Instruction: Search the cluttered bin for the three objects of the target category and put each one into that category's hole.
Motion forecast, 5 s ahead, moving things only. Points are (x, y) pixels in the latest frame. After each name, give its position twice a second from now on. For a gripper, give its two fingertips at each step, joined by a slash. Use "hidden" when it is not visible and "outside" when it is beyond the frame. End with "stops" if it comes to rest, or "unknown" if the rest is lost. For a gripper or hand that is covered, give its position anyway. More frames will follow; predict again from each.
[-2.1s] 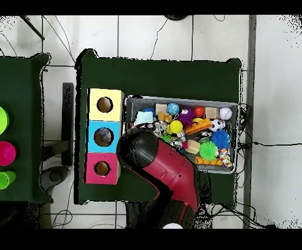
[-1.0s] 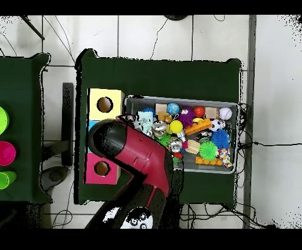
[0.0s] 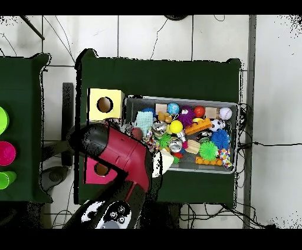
crushed clear plastic bottle: (126, 129) (127, 129) (121, 128) (113, 128) (111, 129) (113, 129) (119, 129) (123, 129) stops
gripper: (124, 130)/(124, 131) (125, 130)/(125, 130) (121, 130)/(121, 130) (111, 131)/(111, 132) (110, 132)/(110, 132) (111, 132)/(111, 132) (117, 131)/(117, 131) (121, 131)/(121, 131) stops

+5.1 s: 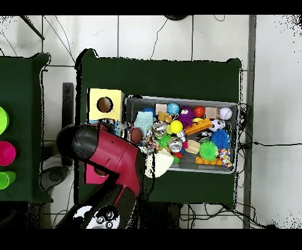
crushed clear plastic bottle: (122, 129) (121, 129) (121, 129) (120, 128) (118, 126) (125, 123) (133, 121) (132, 120) (132, 120) (132, 120) hidden
gripper: (120, 131)/(120, 131) (119, 132)/(119, 132) (120, 132)/(120, 132) (119, 130)/(119, 130) (116, 128)/(116, 128) (116, 122)/(116, 133) (115, 125)/(115, 135) (115, 126)/(114, 137) (121, 125)/(120, 136) (138, 121)/(136, 132) (145, 117)/(144, 127)

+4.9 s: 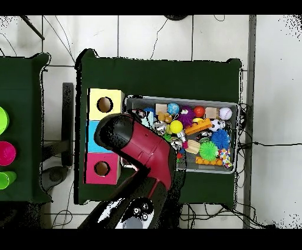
gripper: (145, 117)/(144, 127) (143, 115)/(142, 125) (148, 110)/(147, 120) (148, 109)/(146, 118) (148, 106)/(147, 116) (157, 110)/(157, 120) (153, 114)/(153, 123) (143, 114)/(144, 123) (139, 111)/(142, 120) (134, 113)/(138, 122) (131, 117)/(135, 125)

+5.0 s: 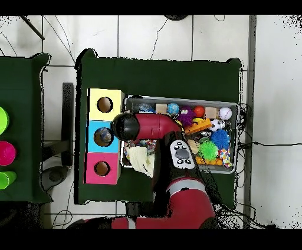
crushed clear plastic bottle: (145, 108) (145, 108) (145, 108) (145, 108) (145, 108) (145, 108) (146, 109) (148, 109) (149, 109) (150, 109) (158, 110)
wooden cube: (161, 109) (161, 109) (161, 109) (161, 109) (161, 109) (161, 109) (162, 109) (162, 109) (162, 109) (163, 110) (168, 110)
gripper: (131, 117)/(135, 125) (132, 116)/(136, 124) (131, 110)/(135, 118) (129, 103)/(133, 111) (135, 105)/(139, 113) (139, 108)/(142, 116) (143, 109)/(146, 117) (147, 107)/(149, 115) (148, 107)/(149, 110) (150, 107)/(151, 108) (158, 106)/(158, 107)

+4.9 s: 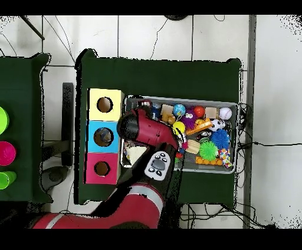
crushed clear plastic bottle: (155, 110) (169, 110) hidden hidden hidden (128, 126) (123, 130) (126, 135) (127, 141) (124, 142) (123, 143)
gripper: (157, 106)/(157, 107) (171, 103)/(171, 105) (183, 100)/(183, 102) (173, 106)/(173, 108) (155, 116)/(156, 118) (130, 125)/(130, 126) (123, 129)/(123, 131) (125, 134)/(125, 136) (126, 140)/(126, 142) (122, 140)/(123, 142) (122, 140)/(122, 142)

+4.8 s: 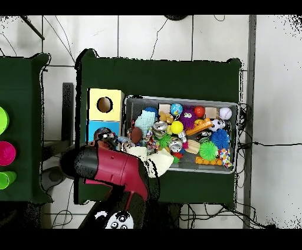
crushed clear plastic bottle: (122, 142) (123, 143) (116, 146) (110, 149) (111, 148) (111, 146) (110, 143) (107, 141) (106, 138) stops
gripper: (121, 141)/(122, 142) (123, 141)/(123, 142) (119, 143)/(120, 144) (110, 149)/(111, 150) (109, 148)/(110, 150) (112, 145)/(112, 147) (110, 143)/(110, 144) (107, 141)/(107, 143) (106, 139)/(106, 140) (106, 136)/(107, 139) (110, 133)/(111, 143)

